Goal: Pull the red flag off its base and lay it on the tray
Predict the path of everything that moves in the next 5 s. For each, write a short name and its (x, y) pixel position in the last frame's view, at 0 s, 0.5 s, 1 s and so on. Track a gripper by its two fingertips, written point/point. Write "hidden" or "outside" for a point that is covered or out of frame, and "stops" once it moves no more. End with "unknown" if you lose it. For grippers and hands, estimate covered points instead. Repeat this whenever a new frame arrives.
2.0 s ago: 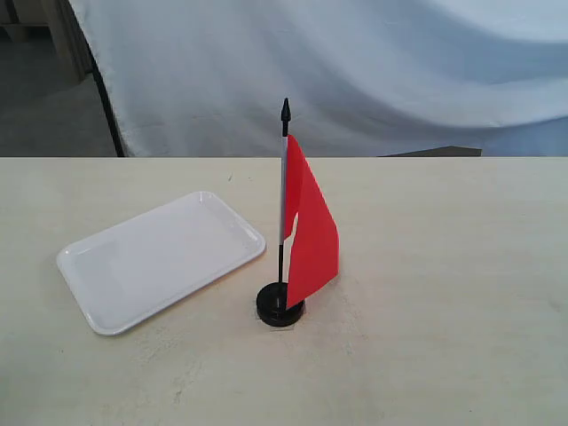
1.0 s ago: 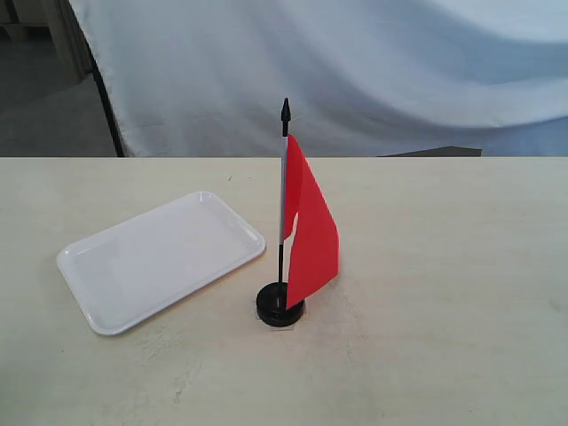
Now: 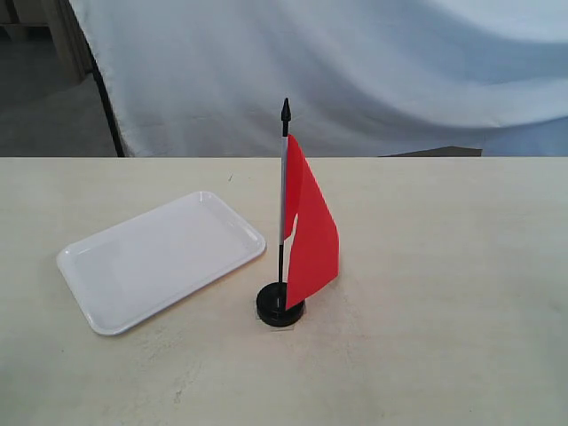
red flag on a pole: (306, 224) (306, 224) (306, 224) (304, 222) (296, 214) (293, 207) (294, 201) (272, 204) (221, 213) (170, 222) (149, 254)
robot's right gripper: outside (379, 216)/(379, 216) (307, 277)/(307, 277) (296, 274)/(326, 239) (269, 252)/(309, 214) (265, 242)/(309, 208) (263, 248)/(306, 215) (275, 238)/(277, 235) (273, 177)/(276, 174) (222, 217)/(222, 213) (204, 235)/(203, 232)

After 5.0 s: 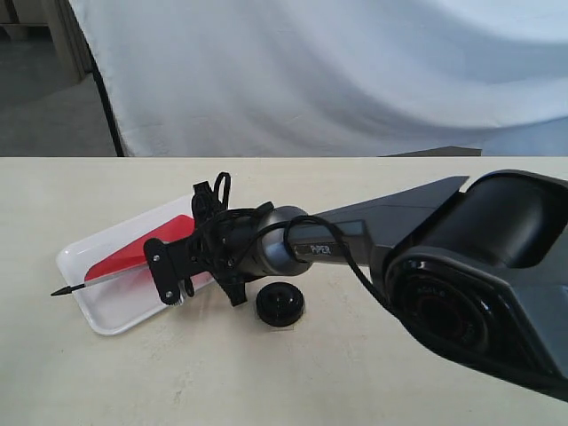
robot's right gripper: (204, 235)/(203, 232) (210, 251)/(199, 210) (224, 219)/(219, 194) (286, 181)/(286, 181) (483, 169)/(483, 169) outside outside outside outside outside outside

